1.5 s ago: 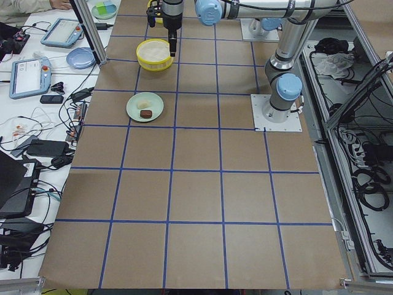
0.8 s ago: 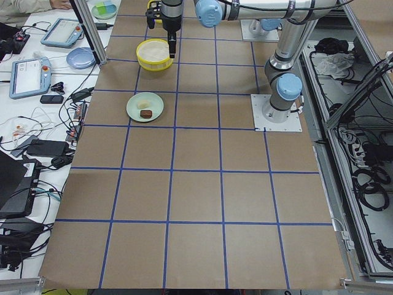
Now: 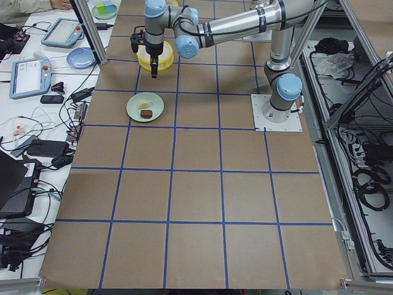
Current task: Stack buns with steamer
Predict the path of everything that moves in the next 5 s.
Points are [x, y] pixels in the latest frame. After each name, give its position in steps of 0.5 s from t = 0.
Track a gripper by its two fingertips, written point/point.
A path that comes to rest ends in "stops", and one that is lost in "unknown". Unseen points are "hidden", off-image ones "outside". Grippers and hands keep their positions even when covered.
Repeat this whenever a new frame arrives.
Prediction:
pale cream bun: [143, 104] [143, 104] [143, 104] [143, 104] [143, 104] [140, 97] [142, 75] [147, 54] [151, 54] [154, 54] hidden
yellow steamer basket: [161, 12] [162, 11] [163, 10] [164, 9] [164, 8] [164, 6] [163, 3] stops
robot's left gripper: [153, 79]/[152, 66] [142, 96]/[142, 83] [142, 109]/[141, 97] [140, 109]/[139, 96] [143, 110]/[142, 100] [139, 102]/[139, 99] [137, 73]/[137, 71] [145, 51]/[144, 50] [153, 53]/[152, 51] [155, 55]/[149, 44] [155, 54]/[148, 41]
robot's right gripper: outside outside [164, 1]/outside [165, 3]/outside [165, 1]/[165, 0] outside outside outside outside stops

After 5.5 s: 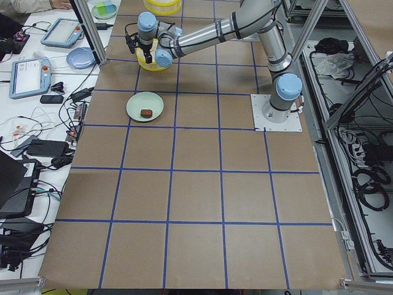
brown bun: [146, 114] [146, 114] [146, 114] [146, 114] [146, 114] [147, 114] [144, 109] [141, 104] [138, 91] [138, 67] [142, 52]
yellow steamer basket: [163, 2] [160, 18] [156, 34] [154, 44] stops
robot's left gripper: [147, 62]/[142, 48] [142, 88]/[141, 74] [141, 106]/[143, 93] [140, 118]/[145, 105] [139, 119]/[143, 106] [144, 117]/[145, 105] [147, 118]/[148, 112] [142, 113]/[142, 110] [136, 100]/[136, 98] [134, 73]/[134, 71] [142, 51]/[142, 49]
robot's right gripper: outside [159, 7]/[159, 7] [159, 28]/[159, 27] [159, 33]/[159, 33] [159, 34]/[159, 33] [159, 35]/[159, 34] [159, 35]/[160, 35] [159, 35]/[160, 34] [159, 36]/[160, 34] [159, 24]/[162, 18] outside

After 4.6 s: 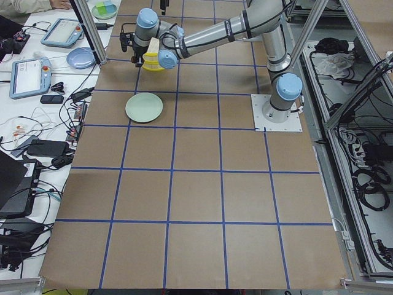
brown bun: [138, 60] [144, 50] [150, 40] [147, 47] stops
robot's left gripper: [136, 66]/[135, 64] [145, 48]/[145, 46] [149, 43]/[149, 40] [151, 47]/[147, 33] [148, 51]/[145, 36] [151, 66]/[150, 52] [165, 59]/[163, 46] [172, 56]/[171, 43] [179, 58]/[178, 46] stops
robot's right gripper: [163, 17]/[167, 9] outside outside outside outside outside stops

